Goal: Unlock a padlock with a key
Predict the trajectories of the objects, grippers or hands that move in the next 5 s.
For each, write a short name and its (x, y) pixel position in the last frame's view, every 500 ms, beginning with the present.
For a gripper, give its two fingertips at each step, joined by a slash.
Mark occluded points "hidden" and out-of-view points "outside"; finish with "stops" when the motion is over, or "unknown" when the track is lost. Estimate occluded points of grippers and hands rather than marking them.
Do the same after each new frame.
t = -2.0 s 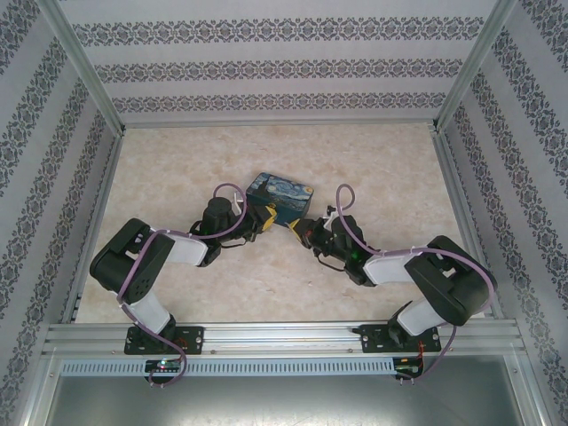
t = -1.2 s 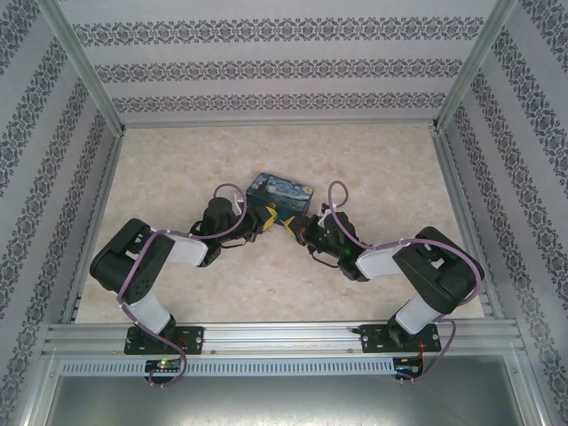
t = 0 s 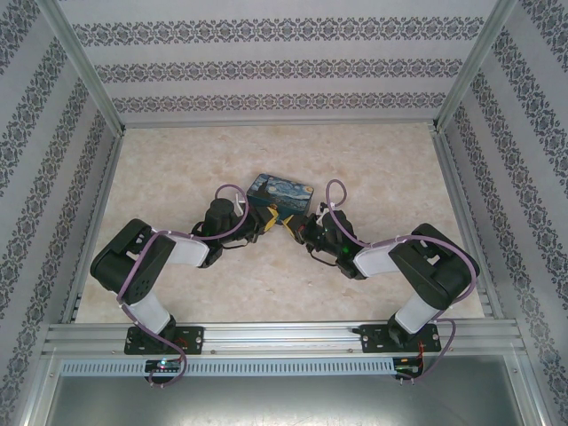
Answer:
Starry Night tin box: (280, 199) (280, 199) (280, 199) (279, 198) (276, 197) (272, 194) stops
robot's right gripper: (284, 222)/(284, 222) (285, 219)/(285, 220) (285, 220)/(285, 220) (285, 217)/(285, 217) (284, 214)/(285, 215) (282, 210)/(282, 210) (281, 208)/(281, 208) (283, 209)/(283, 209) (283, 209)/(283, 209) (283, 208)/(283, 208) (283, 204)/(283, 204)

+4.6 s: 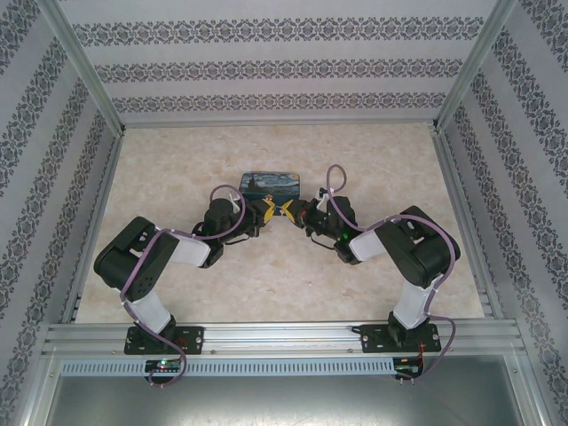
Starry Night tin box: (270, 193) (268, 193) (266, 191) (264, 190) (264, 190) (275, 197) (278, 198) stops
small silver keys: (282, 212) (281, 209) (278, 206) (275, 205) (274, 210) (280, 223) (281, 227) hidden hidden hidden hidden
robot's left gripper: (276, 208)/(276, 206) (276, 206)/(276, 204) (275, 202)/(275, 201) (272, 202)/(272, 200) (272, 205)/(273, 204) (280, 221)/(280, 219) stops
robot's right gripper: (283, 206)/(283, 206) (282, 203)/(282, 203) (279, 199)/(279, 199) (273, 198)/(273, 198) (273, 200)/(274, 203) (281, 207)/(286, 221) (287, 224)/(294, 233) (281, 222)/(293, 219) (285, 239)/(292, 233) (281, 233)/(287, 228) (285, 226)/(288, 224)

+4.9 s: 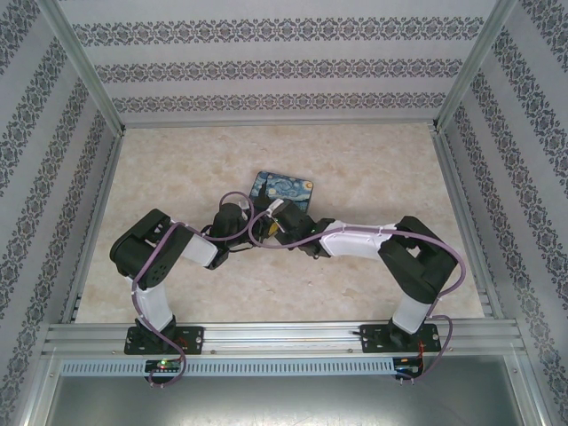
robot's left gripper: (281, 221)/(281, 220) (280, 220)/(281, 219) (281, 220)/(281, 219) (281, 221)/(281, 219) (281, 221)/(281, 220) (280, 221)/(281, 220) (281, 221)/(281, 220) (278, 227)/(281, 221) (266, 234)/(274, 218) (251, 228)/(265, 213) (255, 229)/(270, 217)
robot's right gripper: (284, 228)/(288, 225) (285, 226)/(285, 226) (283, 228)/(290, 222) (289, 231)/(294, 227) (281, 229)/(286, 224) (286, 225)/(286, 225) (274, 225)/(279, 222) (276, 230)/(291, 227) (278, 219)/(293, 221) (287, 201)/(300, 205) (284, 215)/(296, 217)

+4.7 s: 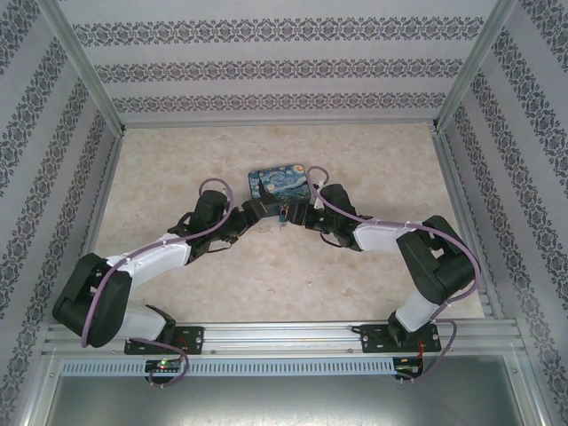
robot's left gripper: (251, 226)/(266, 212) (256, 229)/(272, 217) (256, 231)/(272, 219) (257, 229)/(273, 217) (257, 229)/(273, 217) (256, 229)/(272, 216) (257, 229)/(272, 217) (259, 222)/(273, 216) (266, 229)/(275, 227) (270, 225)/(276, 224) (272, 224)/(277, 223)
robot's right gripper: (287, 211)/(300, 214) (281, 219)/(293, 220) (276, 215)/(285, 216) (276, 214)/(282, 214) (271, 218)/(279, 218) (273, 215)/(278, 216) (275, 215)/(276, 215) stops

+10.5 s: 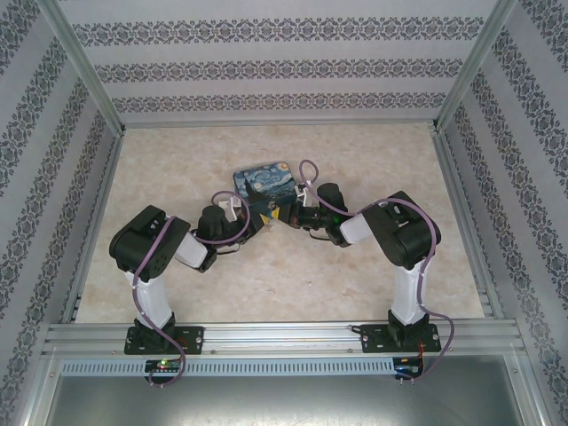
Starry Night tin box: (265, 189) (263, 193) (268, 194) (270, 194) (271, 193) (271, 192) (273, 189) (275, 185) (276, 181) (277, 181) (276, 185)
small blue padlock: (272, 211) (272, 215) (276, 218) (276, 218) (277, 215) (278, 212) (281, 208) (284, 202) (289, 193) (301, 189) (320, 198)
small silver keys: (268, 224) (266, 225) (270, 231) (270, 231) (271, 226) (273, 222) (275, 217) (278, 212) (283, 203) (294, 198) (314, 205)
robot's left gripper: (269, 220)/(269, 220) (267, 223)/(268, 223) (259, 222)/(272, 219) (247, 198)/(266, 195) (241, 205)/(262, 204) (243, 205)/(262, 203) (247, 202)/(264, 201) (250, 200)/(267, 199) (253, 197)/(269, 197) (254, 197)/(270, 196) (250, 206)/(271, 204)
robot's right gripper: (272, 215)/(272, 215) (271, 217)/(271, 217) (277, 221)/(277, 221) (278, 221)/(278, 221) (278, 221)/(278, 221) (280, 215)/(280, 215) (284, 209)/(284, 209) (287, 204)/(287, 204) (290, 197)/(290, 197) (298, 188)/(299, 188) (326, 207)/(326, 207)

